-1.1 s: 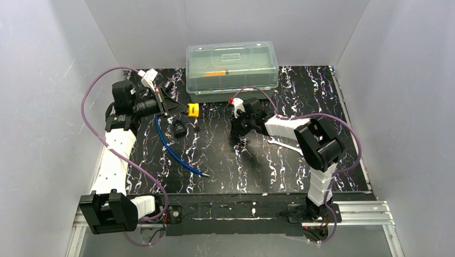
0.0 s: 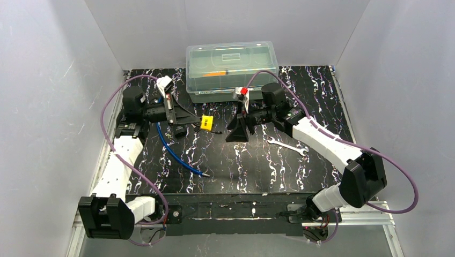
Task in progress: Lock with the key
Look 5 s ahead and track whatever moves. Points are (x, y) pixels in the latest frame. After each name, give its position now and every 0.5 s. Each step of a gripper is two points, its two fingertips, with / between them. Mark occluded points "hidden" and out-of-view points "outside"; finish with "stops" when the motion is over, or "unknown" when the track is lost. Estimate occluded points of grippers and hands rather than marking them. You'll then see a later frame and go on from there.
yellow padlock: (205, 123) (211, 126) (212, 126) (215, 128) (217, 130) (218, 132) (220, 136) (216, 133) (213, 134) stops
small black key: (217, 132) (222, 136) (223, 136) (224, 136) (225, 136) hidden hidden hidden hidden hidden hidden
robot's left gripper: (199, 123)/(199, 123) (206, 127)/(206, 127) (207, 126)/(207, 126) (208, 128)/(208, 128) (211, 131)/(211, 131) (213, 132)/(213, 132) (216, 135)/(216, 135) (213, 132)/(213, 132) stops
robot's right gripper: (226, 140)/(227, 128) (226, 146)/(227, 136) (226, 143)/(226, 136) (225, 138)/(225, 135) (225, 138)/(225, 136) (225, 139)/(225, 137) (226, 143)/(226, 141) (225, 146)/(227, 135) (217, 138)/(224, 120) (212, 144)/(218, 127) (212, 139)/(217, 128)

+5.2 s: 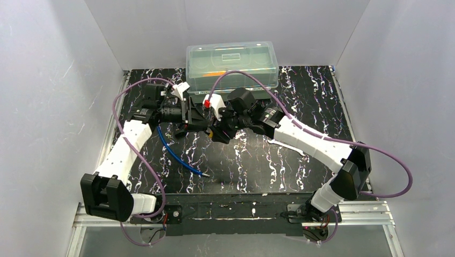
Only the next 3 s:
yellow padlock: (212, 133) (235, 151) (242, 157) (242, 158) hidden hidden hidden
robot's left gripper: (207, 129)/(210, 128) (172, 114)/(182, 108) (172, 124)/(184, 120) (179, 125)/(187, 125) (180, 126)/(187, 125) (179, 126)/(187, 124) (172, 125)/(182, 121)
robot's right gripper: (213, 138)/(217, 127) (219, 133)/(220, 132) (228, 146)/(237, 134) (245, 158)/(240, 139) (246, 164)/(239, 147) (244, 163)/(240, 152) (225, 148)/(229, 140)

